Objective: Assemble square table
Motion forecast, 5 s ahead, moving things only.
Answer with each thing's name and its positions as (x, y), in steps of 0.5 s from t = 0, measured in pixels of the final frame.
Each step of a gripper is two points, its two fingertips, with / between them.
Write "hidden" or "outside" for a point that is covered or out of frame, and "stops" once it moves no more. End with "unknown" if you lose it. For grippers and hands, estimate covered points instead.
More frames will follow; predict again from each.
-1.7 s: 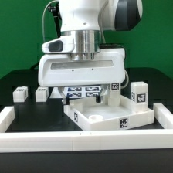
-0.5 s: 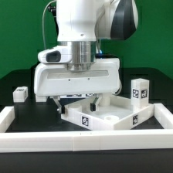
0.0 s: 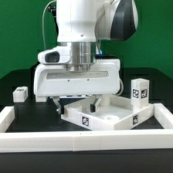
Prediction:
white square tabletop: (108, 113) (108, 113) (108, 113) (108, 113) (108, 112) (108, 112) (109, 112) (113, 112) (113, 112) (116, 112) (118, 112)
gripper: (64, 114)/(90, 112) (64, 112)/(91, 110) (66, 115)/(94, 112) (65, 116)/(90, 114) (73, 115)/(80, 115) (72, 115)/(80, 115) (73, 116)/(80, 115) (81, 116)/(88, 115) (85, 116)/(90, 115) (94, 119)/(98, 118) (96, 119)/(100, 118)

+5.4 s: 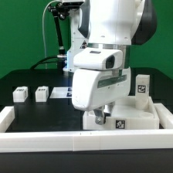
white square tabletop: (120, 112) (118, 113) (120, 113) (124, 114) (125, 116) (125, 116) (123, 116) (122, 116) stops
gripper: (102, 123)/(104, 121) (100, 123)/(103, 122) (108, 126)/(110, 124) (109, 127)/(111, 125) (111, 129)/(112, 128) (109, 132)/(113, 127) (105, 135)/(113, 125) (107, 116)/(118, 108) (105, 91)/(123, 86) (96, 91)/(115, 87) (64, 91)/(90, 88)

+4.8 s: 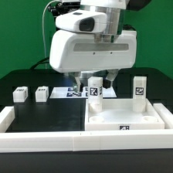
gripper: (79, 91)/(103, 88) (52, 91)/(78, 88) (27, 89)/(56, 87) (17, 88)/(45, 86) (19, 88)/(46, 86) (25, 87)/(51, 85) (25, 90)/(49, 89) (27, 91)/(50, 89) (31, 92)/(53, 91) (31, 92)/(53, 91) (34, 94)/(55, 92)

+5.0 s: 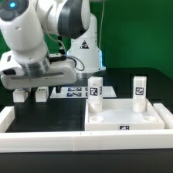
white table leg with tags: (42, 94) (42, 94) (42, 94) (42, 94) (43, 94) (44, 94) (45, 89) (46, 84) (46, 82) (46, 80) (38, 77)
gripper: (34, 94)/(55, 92) (31, 97)/(52, 95) (32, 97)/(54, 95) (34, 94)/(56, 94) (34, 94)/(55, 93) (39, 94)/(49, 94) (39, 92)/(49, 91) (41, 81)/(51, 80) (40, 89)/(50, 88) (41, 79)/(52, 78) (30, 76)/(42, 77)

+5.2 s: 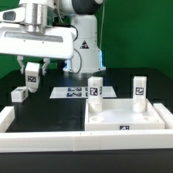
white table leg with tags: (33, 77) (57, 74) (69, 75) (73, 73) (82, 70) (98, 70) (114, 70) (126, 72) (131, 79) (136, 85) (142, 90)
gripper: (28, 74)/(39, 75) (50, 72)/(62, 72) (63, 72)/(75, 72) (63, 72)/(75, 72) (75, 65)/(89, 64) (65, 63)/(79, 63) (94, 63)/(108, 62) (114, 65)/(128, 64) (123, 69)/(138, 68) (134, 74)/(149, 73) (135, 85)/(149, 83)

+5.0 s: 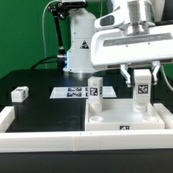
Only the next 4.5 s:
white table leg with tags: (142, 90) (149, 96) (149, 101) (153, 102) stops
gripper: (135, 85)/(149, 83) (142, 91)/(156, 89) (142, 96)/(157, 95) (146, 99)/(160, 98) (141, 101)/(167, 99) (138, 102)/(169, 99) (139, 91)/(171, 88) (141, 96)/(171, 92) (138, 94)/(169, 90) (143, 94)/(166, 92)

